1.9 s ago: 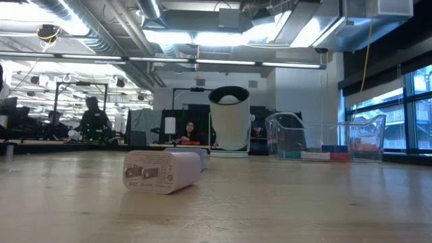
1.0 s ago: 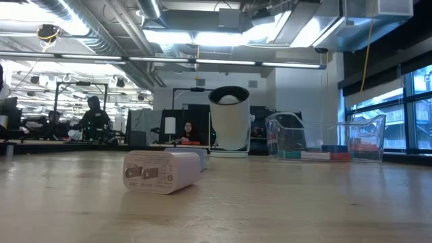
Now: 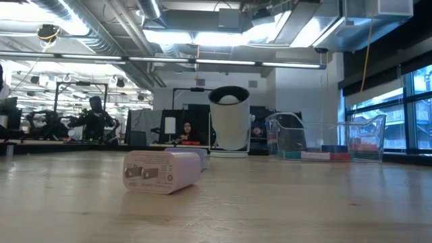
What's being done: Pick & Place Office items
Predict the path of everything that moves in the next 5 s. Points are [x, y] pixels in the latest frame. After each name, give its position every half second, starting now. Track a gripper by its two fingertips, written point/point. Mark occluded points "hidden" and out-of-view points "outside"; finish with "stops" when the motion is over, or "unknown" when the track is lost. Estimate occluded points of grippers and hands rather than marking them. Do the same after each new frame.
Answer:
lavender wall charger: [186, 159] [186, 159] [186, 159] [186, 159] [186, 159] [186, 159] [186, 159] [186, 159] [179, 159] [192, 154] [267, 55]
robot's left gripper: outside outside outside outside outside [219, 43]/outside [181, 96]/[219, 69] [173, 154]/[213, 147] [170, 168]/[205, 165] [190, 165]/[215, 159] [270, 71]/[292, 48]
robot's right gripper: outside outside outside outside outside outside outside outside outside outside outside/[421, 50]

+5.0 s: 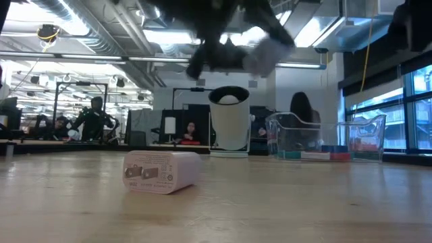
lavender wall charger: [267, 55] hidden hidden hidden [246, 15] [249, 14] [256, 13] [260, 12] [257, 14] hidden hidden
robot's left gripper: [270, 71]/[292, 48] outside outside outside [235, 6]/[245, 8] [242, 6]/[251, 6] [247, 2]/[257, 1] [247, 3]/[256, 4] [249, 1]/outside [247, 8]/outside [245, 16]/outside
robot's right gripper: outside/[421, 50] outside/[334, 32] outside/[285, 14] outside/[266, 10] outside/[256, 21] outside/[253, 20] outside/[246, 26] [236, 6]/[240, 18] [236, 8]/[240, 20] [268, 20]/[273, 30] outside

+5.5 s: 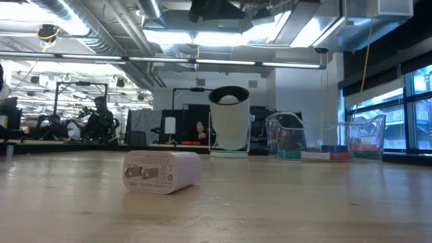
robot's left gripper: [245, 16]/outside [245, 16]/outside [245, 16]/outside [245, 16]/outside [245, 16]/outside [245, 16]/outside [245, 17]/outside [245, 15]/outside [245, 19]/outside [111, 97]/[101, 76] outside
robot's right gripper: outside outside outside outside outside outside outside outside outside outside outside/[317, 16]

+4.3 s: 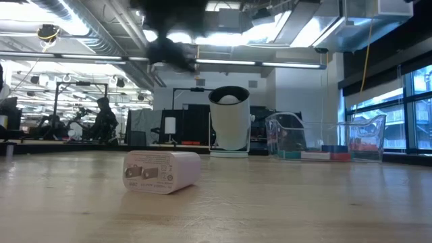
lavender wall charger: hidden hidden hidden hidden hidden [97, 90] hidden hidden hidden hidden [243, 27]
robot's left gripper: [203, 71]/[218, 42] [21, 106]/outside outside outside outside [135, 85]/[122, 91] [227, 18]/[240, 5] outside outside outside [237, 49]/[250, 37]
robot's right gripper: outside outside/[321, 8] [301, 3]/[313, 22] [297, 8]/[310, 27] [297, 8]/[310, 27] [289, 2]/[302, 23] [289, 2]/[302, 24] [290, 2]/[302, 24] outside/[292, 9] outside outside/[275, 29]

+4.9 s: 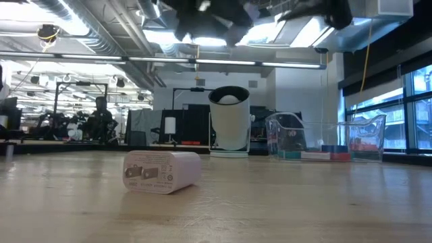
lavender wall charger: [242, 24] [246, 39] [250, 55] [251, 53] [275, 44] hidden hidden hidden hidden hidden hidden
robot's left gripper: [237, 36]/[250, 23] [238, 78]/[252, 68] [247, 67]/[261, 56] [250, 60]/[264, 50] [248, 64]/[269, 42] [249, 64]/[270, 41] [248, 64]/[269, 42] [248, 68]/[268, 46] [248, 70]/[267, 47] [221, 101]/[229, 76] [201, 106]/[178, 83]
robot's right gripper: outside/[279, 20] [242, 30]/[267, 63] [238, 51]/[262, 79] [240, 53]/[249, 65] [265, 55]/[273, 64] outside outside outside outside outside outside

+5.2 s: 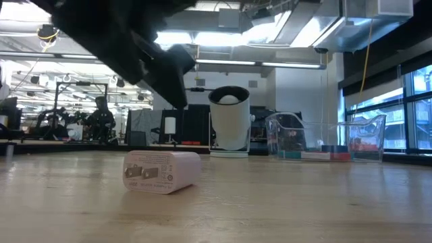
pink wall charger: [163, 172] [164, 168] [173, 161] [228, 172] [240, 175] [240, 175] [240, 175] [240, 175] [270, 87] hidden hidden
robot's left gripper: [184, 107]/[143, 81] [181, 116]/[142, 106] [182, 161]/[145, 173] [179, 164]/[161, 171] [183, 154]/[168, 157] [235, 112]/[241, 83] [265, 131]/[294, 134] [232, 181]/[254, 195] [260, 126]/[280, 125] outside outside
robot's right gripper: outside outside outside outside outside outside outside outside outside outside outside/[349, 3]

